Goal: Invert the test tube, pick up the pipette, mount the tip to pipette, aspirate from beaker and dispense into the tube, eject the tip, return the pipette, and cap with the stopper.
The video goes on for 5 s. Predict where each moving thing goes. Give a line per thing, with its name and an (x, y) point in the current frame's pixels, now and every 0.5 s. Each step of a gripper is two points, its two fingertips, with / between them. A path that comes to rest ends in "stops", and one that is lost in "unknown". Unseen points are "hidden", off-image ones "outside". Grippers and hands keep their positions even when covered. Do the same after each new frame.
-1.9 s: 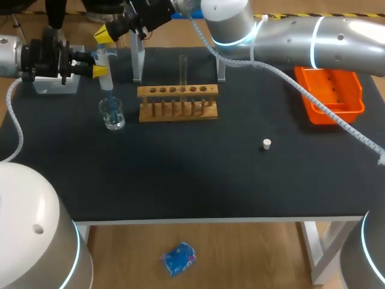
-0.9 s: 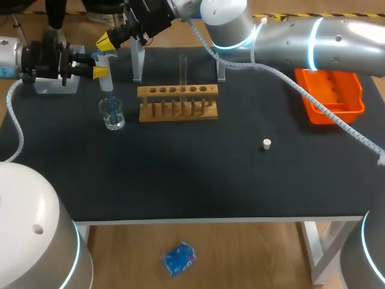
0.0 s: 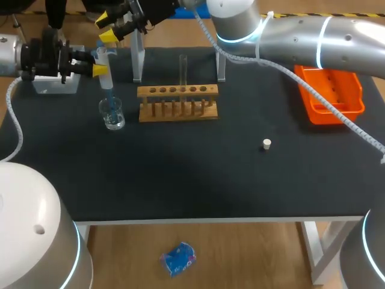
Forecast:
white and blue pipette: (106, 79) (106, 79) (106, 79) (106, 79) (106, 79) (106, 79) (106, 79) (106, 79) (106, 79) (106, 76) (105, 68)
robot's left gripper: (107, 61)/(107, 67) (107, 61)/(107, 67) (107, 61)/(107, 67) (107, 61)/(107, 67) (107, 61)/(107, 67) (107, 61)/(107, 67) (107, 61)/(107, 67) (107, 61)/(107, 67) (107, 61)/(107, 67) (108, 57)/(107, 63) (106, 49)/(106, 56)
robot's right gripper: (99, 39)/(96, 27) (120, 39)/(114, 17) (164, 31)/(158, 8) (209, 28)/(204, 6) (225, 54)/(219, 31) (215, 65)/(211, 41) stops

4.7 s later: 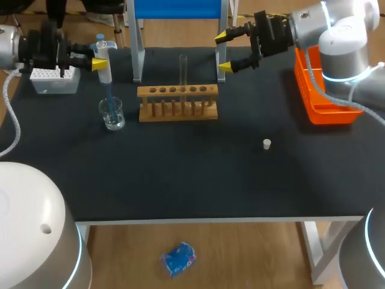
white and blue pipette: (106, 74) (104, 64) (104, 47) (115, 20) (130, 6) (138, 4) (140, 3) (140, 3) (141, 3) (143, 1) (153, 0)
robot's left gripper: (107, 54)/(107, 61) (105, 45)/(105, 51) (104, 25)/(104, 31) outside outside outside outside outside outside outside outside

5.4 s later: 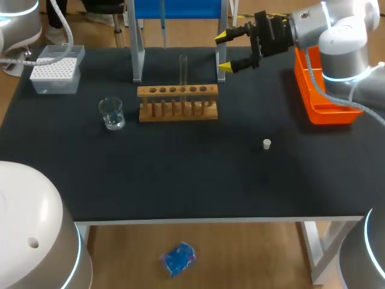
white and blue pipette: (162, 0) (177, 0) (180, 0) (182, 2) (179, 3) (177, 2) (182, 1) (181, 1) stops

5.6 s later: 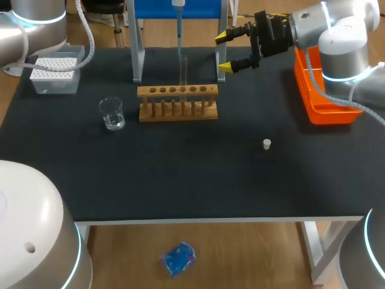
white and blue pipette: (179, 3) (179, 0) (183, 1) (182, 4) (184, 4) (185, 4) (186, 4) (185, 8) (181, 8) (183, 9) (183, 12)

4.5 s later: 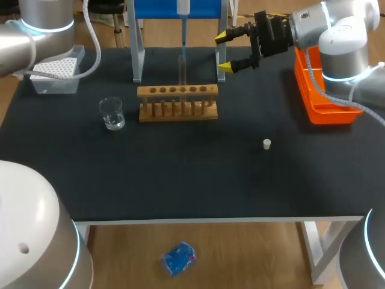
white and blue pipette: (183, 9) (183, 12) (182, 14) (182, 17) (181, 19) (181, 21) (181, 22) (181, 24) (181, 25) stops
robot's left gripper: outside outside outside outside outside outside outside outside/(186, 1) outside/(187, 4) stops

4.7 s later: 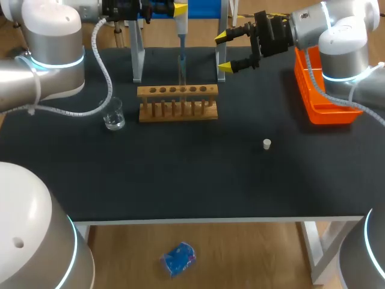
robot's right gripper: (216, 67)/(213, 44) (216, 67)/(213, 44) (221, 56)/(219, 31) (232, 39)/(228, 12) (237, 17)/outside outside outside outside outside outside outside

